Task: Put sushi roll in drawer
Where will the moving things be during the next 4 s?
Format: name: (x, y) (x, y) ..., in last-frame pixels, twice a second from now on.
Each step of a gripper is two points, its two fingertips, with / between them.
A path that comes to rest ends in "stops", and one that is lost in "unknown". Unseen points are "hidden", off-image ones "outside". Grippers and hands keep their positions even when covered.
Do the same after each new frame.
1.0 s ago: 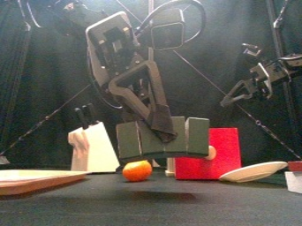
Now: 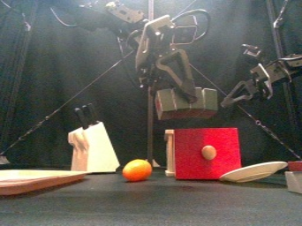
green toy sushi roll: (186, 103) (191, 111) (195, 118) (199, 124) hidden hidden hidden hidden hidden
robot's left gripper: (178, 87)/(186, 68) (186, 89)/(193, 78) (187, 103)/(193, 99) (194, 107)/(198, 103) (193, 118)/(197, 116) (193, 123)/(197, 121) (193, 123)/(198, 121) (194, 122)/(199, 120) (197, 112)/(203, 108)
robot's right gripper: (235, 93)/(235, 93) (236, 95)/(236, 95) (239, 95)/(239, 95) (241, 95)/(242, 95) stops

